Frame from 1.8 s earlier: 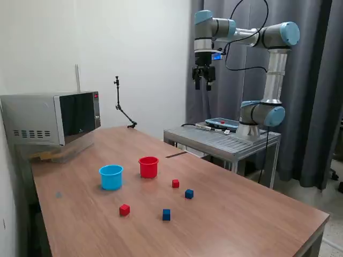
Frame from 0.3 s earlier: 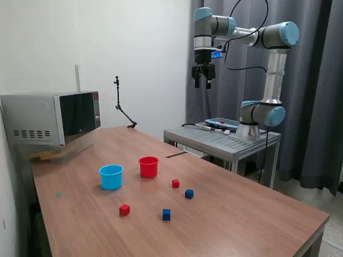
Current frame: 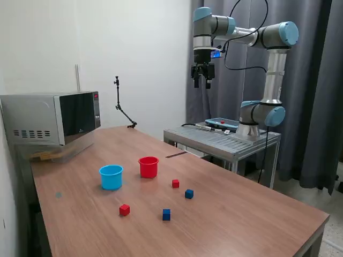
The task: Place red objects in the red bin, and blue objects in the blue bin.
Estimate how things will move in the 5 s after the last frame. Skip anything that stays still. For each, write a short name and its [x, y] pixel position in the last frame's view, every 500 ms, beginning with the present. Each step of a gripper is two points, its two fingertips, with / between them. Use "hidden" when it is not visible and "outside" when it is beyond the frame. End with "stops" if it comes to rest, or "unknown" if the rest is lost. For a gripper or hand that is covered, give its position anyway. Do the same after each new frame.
gripper: [197, 88]/[208, 88] [197, 87]/[208, 88] [197, 87]/[208, 88] [197, 88]/[208, 89] [197, 93]/[208, 94] [195, 100]/[208, 101] [195, 108]/[208, 110] [191, 118]/[205, 121] [192, 133]/[207, 136] [191, 141]/[207, 145] [190, 153]/[206, 156]

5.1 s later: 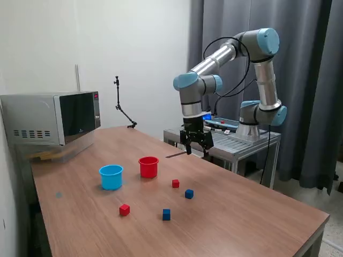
gripper: [190, 155]/[206, 158] [188, 159]/[202, 163] [183, 161]/[193, 167] [183, 166]/[190, 173] [178, 169]/[185, 176] [175, 173]/[183, 180] [178, 176]/[185, 184] [175, 177]/[182, 185] [174, 179]/[181, 187] [172, 182]/[179, 190] [169, 179]/[176, 188]

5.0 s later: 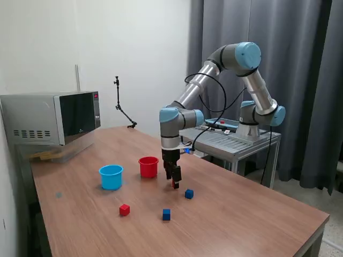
gripper: [169, 179]/[176, 188] [169, 177]/[175, 185] [172, 178]/[179, 186] [174, 178]/[181, 187] stops

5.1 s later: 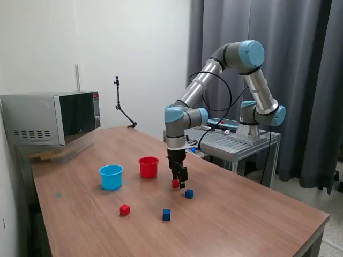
small red cube: [176, 184] [174, 183] [173, 182] [167, 170] [158, 156] [157, 150] [158, 149] [157, 148] [156, 148] stops
gripper: [175, 179]/[182, 187] [179, 186]/[179, 186] [176, 184]/[176, 184] [170, 173]/[170, 173] [160, 159]/[160, 159] [160, 153]/[160, 153] [160, 152]/[160, 152] [159, 151]/[159, 151] [159, 151]/[159, 151] stops

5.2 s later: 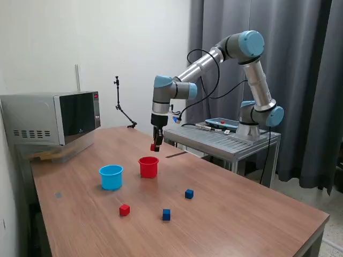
gripper: [156, 150]/[156, 150] [155, 150]/[155, 150] [156, 151]/[156, 151] [156, 151]/[156, 151] [156, 152]/[156, 152] [156, 152]/[156, 152] [153, 151]/[153, 151] [154, 152]/[154, 152] [154, 146]/[156, 153] [159, 143]/[164, 150] [150, 140]/[156, 147]

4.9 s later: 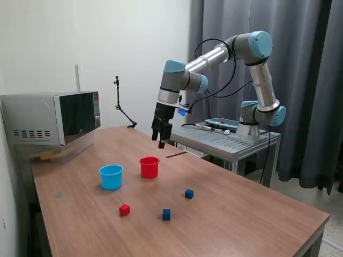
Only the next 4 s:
gripper: [153, 141]/[160, 148] [141, 141]/[149, 149] [138, 149]/[149, 156] [139, 153]/[151, 160] [144, 156]/[156, 163] [142, 159]/[154, 165] [140, 169]/[153, 176] [140, 181]/[155, 190] [138, 190]/[154, 198]

